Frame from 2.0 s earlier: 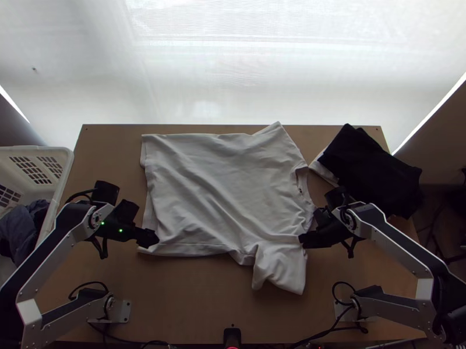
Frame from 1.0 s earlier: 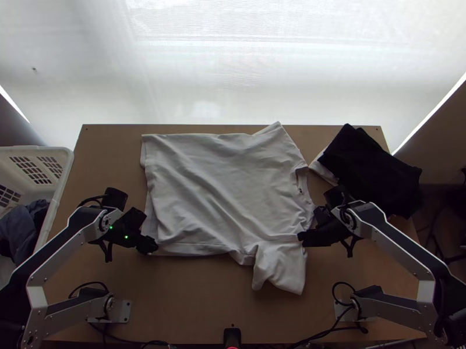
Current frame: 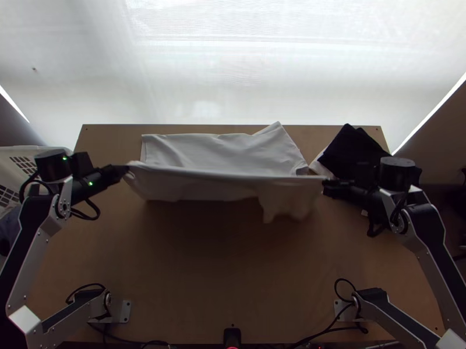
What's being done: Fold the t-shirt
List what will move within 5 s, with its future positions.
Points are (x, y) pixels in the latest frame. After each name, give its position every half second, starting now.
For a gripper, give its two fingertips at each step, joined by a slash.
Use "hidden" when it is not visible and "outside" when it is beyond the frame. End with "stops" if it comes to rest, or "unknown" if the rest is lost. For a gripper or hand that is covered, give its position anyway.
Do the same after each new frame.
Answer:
white t-shirt: (228, 169) (218, 132) (234, 104) (246, 91) (243, 140) (240, 189) (239, 218) stops
robot's left gripper: (127, 167)/(127, 167) (110, 112)/(110, 112) (111, 66)/(111, 66) (46, 52)/(46, 52) outside (64, 128)/(64, 128) (126, 157)/(126, 157) (144, 143)/(144, 143) (154, 131)/(154, 131) (154, 143)/(154, 143) (152, 162)/(152, 162)
robot's right gripper: (323, 180)/(324, 180) (329, 81)/(330, 81) (332, 40)/(332, 40) (450, 42)/(451, 42) outside (399, 126)/(399, 126) (330, 137)/(330, 138) (309, 131)/(309, 131) (306, 123)/(307, 124) (310, 143)/(310, 143) (311, 165)/(311, 165)

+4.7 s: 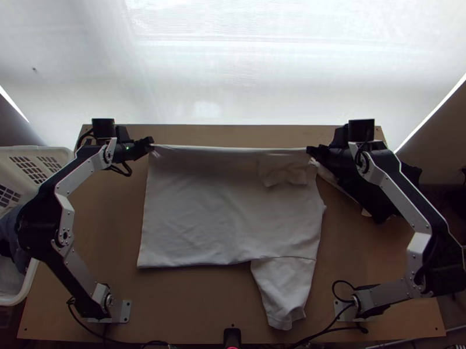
robot's left gripper: (153, 149)/(153, 149) (154, 171)/(154, 171) (153, 179)/(153, 179) (142, 181)/(157, 175) (136, 193)/(153, 189) (135, 195)/(153, 191) (137, 195)/(155, 192) (137, 194)/(155, 191) (137, 191)/(155, 188) (137, 188)/(155, 185) (134, 187)/(152, 183)
robot's right gripper: (311, 152)/(312, 152) (307, 175)/(307, 175) (303, 189)/(307, 189) (301, 199)/(322, 199) (303, 250)/(326, 248) (300, 277)/(322, 267) (304, 280)/(327, 276) (301, 295)/(324, 293) (294, 305)/(318, 303) (290, 311)/(313, 303) (301, 297)/(302, 296)

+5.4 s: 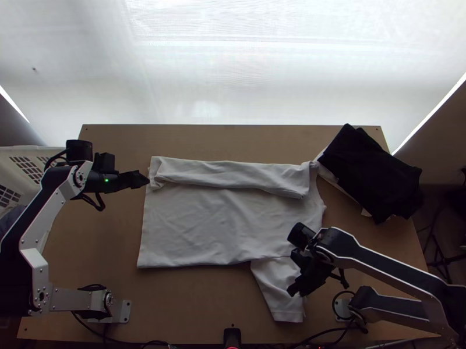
white t-shirt: (236, 222) (235, 219) (233, 217) (230, 211) (228, 208) stops
robot's right gripper: (300, 295)/(301, 295) (287, 285)/(287, 285) (281, 248)/(281, 248) (271, 218)/(271, 218) (269, 198)/(278, 200) (287, 222)/(307, 217) (280, 223)/(296, 217) (274, 213)/(275, 212) (238, 222)/(238, 221) (240, 219)/(250, 209) (292, 219)/(301, 214)

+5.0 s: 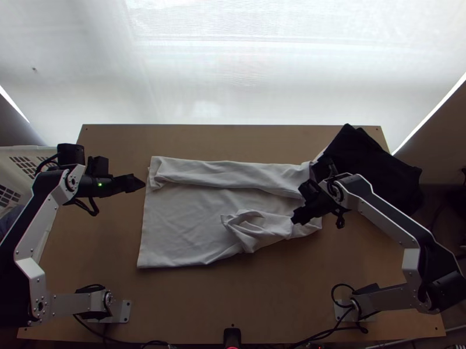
robot's left gripper: (127, 190)/(145, 186) (128, 190)/(146, 186) (127, 189)/(145, 185) (126, 189)/(144, 185) (128, 196)/(146, 193) (132, 226)/(151, 227) (122, 256)/(145, 259) (133, 265)/(156, 271) (145, 267)/(149, 268) (149, 256)/(150, 256) (152, 227)/(153, 227)
robot's right gripper: (293, 220)/(302, 215) (297, 223)/(304, 218) (289, 226)/(298, 220) (293, 227)/(294, 226) (305, 237)/(305, 237) (311, 252)/(312, 252) (310, 252)/(310, 252) (309, 252)/(309, 252) (313, 251)/(313, 251) (318, 256)/(318, 256) (314, 237)/(314, 237)

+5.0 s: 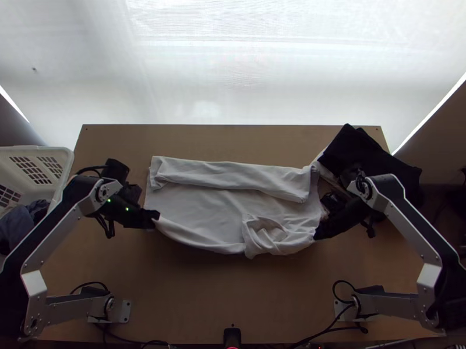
white t-shirt: (233, 207) (234, 199) (234, 193) (233, 191) (233, 188) stops
robot's left gripper: (152, 229)/(153, 229) (155, 205)/(155, 205) (154, 186)/(155, 186) (145, 180)/(145, 180) (142, 181)/(142, 181) (142, 178)/(142, 178) (151, 181)/(151, 181) (148, 171)/(163, 167) (137, 161)/(158, 156) (124, 170)/(145, 164) (122, 192)/(141, 184)
robot's right gripper: (314, 239)/(314, 239) (309, 209)/(309, 209) (303, 185)/(303, 185) (306, 179)/(306, 179) (308, 174)/(308, 174) (309, 173)/(309, 173) (305, 175)/(305, 175) (306, 173)/(313, 172) (282, 165)/(297, 160) (228, 193)/(244, 179) (222, 197)/(238, 184)

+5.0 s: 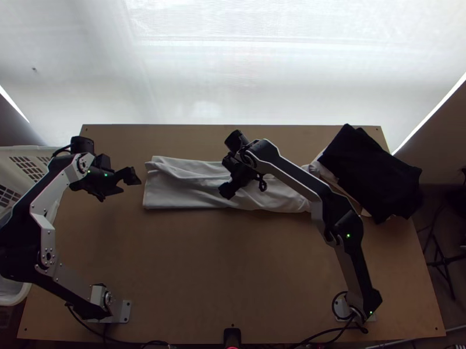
white t-shirt: (232, 186) (232, 186) (232, 186) (234, 186) (216, 184) (183, 180) (186, 177) (204, 179) (214, 181) stops
robot's left gripper: (122, 192)/(141, 184) (141, 191)/(155, 180) (155, 184)/(167, 175) (166, 187)/(173, 182) (150, 180)/(150, 179) (107, 172)/(107, 171) (122, 152)/(123, 151) (181, 158)/(182, 158) (224, 172)/(227, 171) (228, 166)/(244, 161) (193, 162)/(208, 155)
robot's right gripper: (222, 197)/(238, 184) (222, 195)/(238, 184) (223, 195)/(239, 184) (231, 187)/(248, 177) (240, 180)/(257, 172) (251, 176)/(270, 169) (295, 172)/(316, 169) (319, 184)/(341, 184) (327, 194)/(348, 195) (318, 200)/(340, 201) (269, 189)/(290, 179)

